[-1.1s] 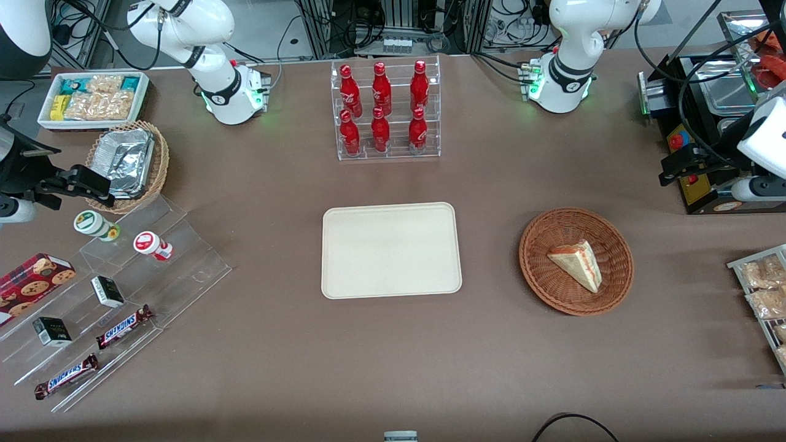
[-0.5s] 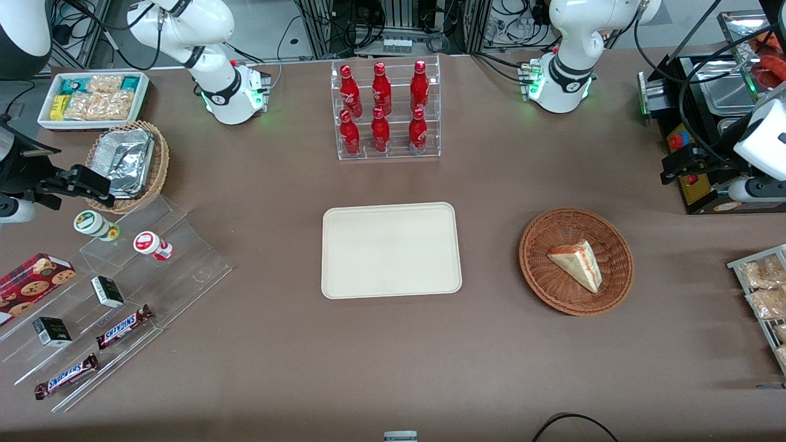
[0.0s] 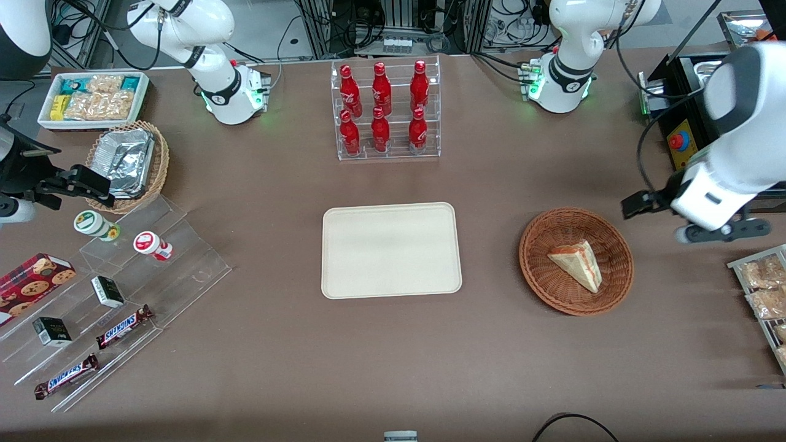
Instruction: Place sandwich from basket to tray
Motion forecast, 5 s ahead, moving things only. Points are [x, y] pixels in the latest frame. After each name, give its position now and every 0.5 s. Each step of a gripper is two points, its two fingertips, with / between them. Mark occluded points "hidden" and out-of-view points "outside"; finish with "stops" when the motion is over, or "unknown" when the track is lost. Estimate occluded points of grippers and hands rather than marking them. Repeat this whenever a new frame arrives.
triangular sandwich: [578, 263] [578, 263] [578, 263] [578, 263] [578, 264] [579, 265] [573, 254] [511, 247] [452, 243] [409, 244] [397, 243]
gripper: [627, 214]/[671, 210] [595, 240]/[629, 225] [576, 250]/[604, 233] [570, 262]/[596, 244] [567, 267]/[588, 251] [576, 263]/[582, 258] [575, 249]/[583, 245] [502, 233]/[511, 231] [443, 227]/[449, 226] [404, 230]/[410, 231] [395, 231]/[400, 231]

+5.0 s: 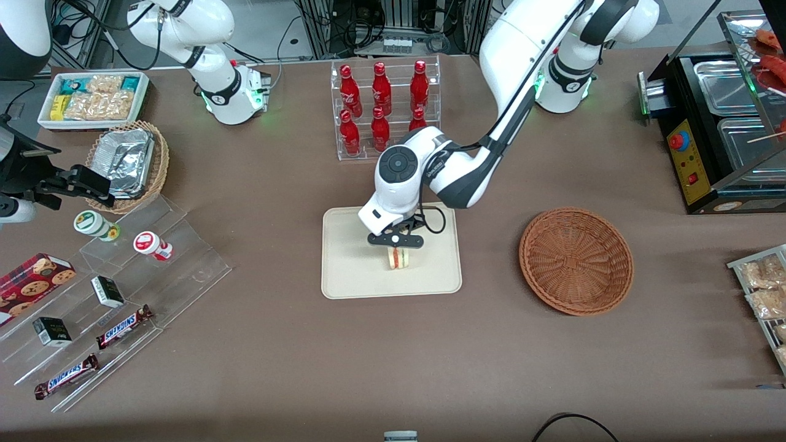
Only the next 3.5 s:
gripper: [395, 231]/[400, 231] [388, 229]/[394, 230] [379, 232]/[397, 233] [375, 230]/[410, 231] [425, 237]/[463, 231] [508, 230]/[550, 220] [580, 204]/[626, 196] [630, 194]/[677, 191]

